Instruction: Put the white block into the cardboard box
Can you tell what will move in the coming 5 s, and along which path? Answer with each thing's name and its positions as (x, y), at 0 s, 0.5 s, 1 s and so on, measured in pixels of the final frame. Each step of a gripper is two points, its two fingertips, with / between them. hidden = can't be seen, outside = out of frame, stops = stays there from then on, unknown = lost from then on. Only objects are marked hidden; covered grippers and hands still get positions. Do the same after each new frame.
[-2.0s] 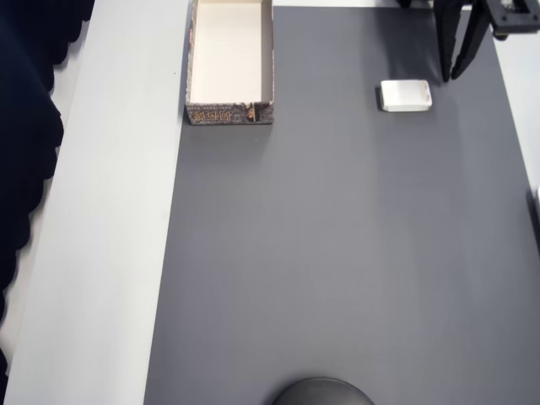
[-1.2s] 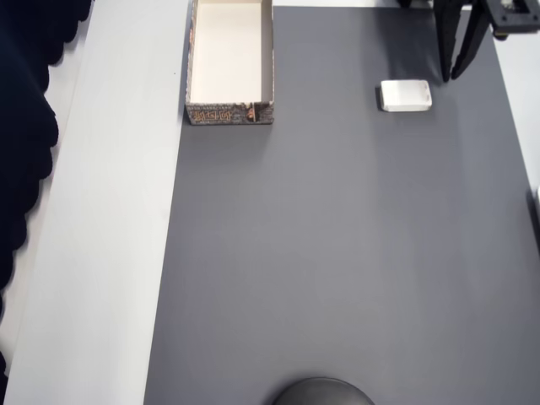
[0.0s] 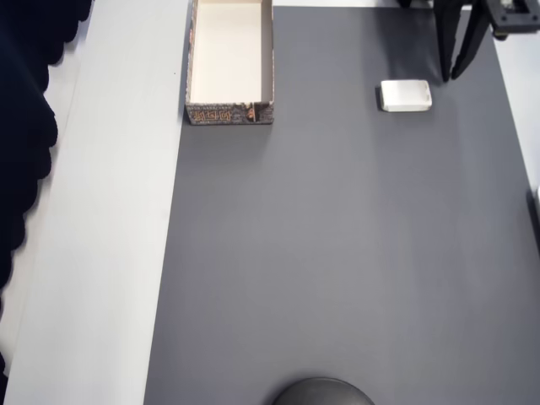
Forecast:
black robot gripper: (446, 81)/(454, 78) (441, 81)/(450, 78) (448, 51)/(457, 48) (432, 46)/(440, 44) (420, 47)/(429, 46) (416, 56)/(424, 55) (415, 65)/(420, 63) (417, 71)/(418, 66) (420, 78)/(418, 66) (418, 84)/(413, 45) (417, 90)/(409, 40)

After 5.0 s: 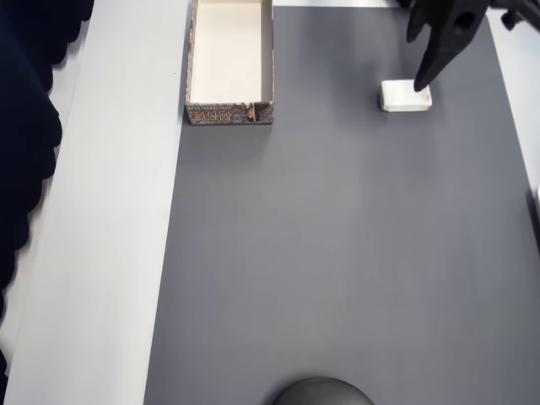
white block: (406, 95) (406, 95) (406, 95) (406, 95) (406, 95) (406, 95) (406, 95) (406, 96) (407, 94) (406, 72) (394, 55)
black robot gripper: (417, 90)/(409, 40) (416, 96)/(410, 52) (412, 106)/(406, 62) (409, 112)/(402, 68) (407, 113)/(399, 70) (405, 115)/(398, 75) (403, 116)/(397, 79) (402, 116)/(397, 80) (402, 110)/(400, 81) (397, 85)/(404, 59) (379, 61)/(401, 44)

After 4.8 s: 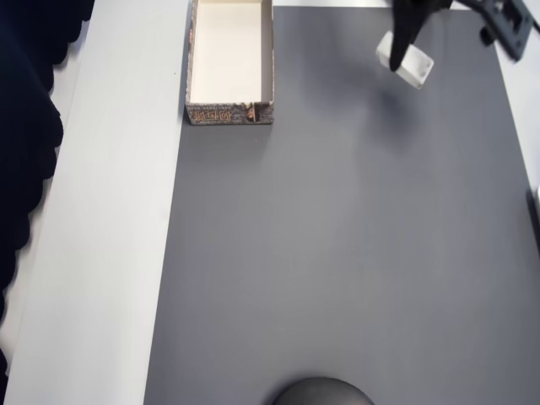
white block: (404, 60) (378, 46) (301, 22) (252, 14) (240, 26) (231, 37) (227, 42) (227, 50) (227, 59) stops
black robot gripper: (393, 70)/(409, 48) (357, 46)/(389, 39) (284, 16)/(317, 18) (238, 7)/(267, 15) (225, 22)/(253, 29) (216, 34)/(245, 38) (212, 39)/(241, 43) (212, 48)/(240, 52) (213, 57)/(241, 59) (215, 59)/(243, 60) (215, 60)/(250, 59)

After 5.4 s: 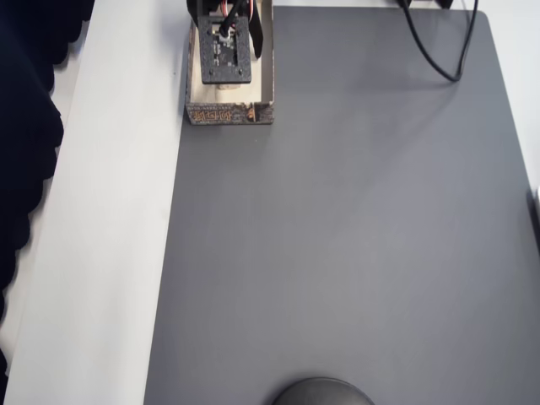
black robot gripper: (215, 61)/(258, 57) outside outside outside (431, 19)/(441, 17) (450, 37)/(460, 35) (449, 71)/(458, 68) (445, 84)/(453, 81) stops

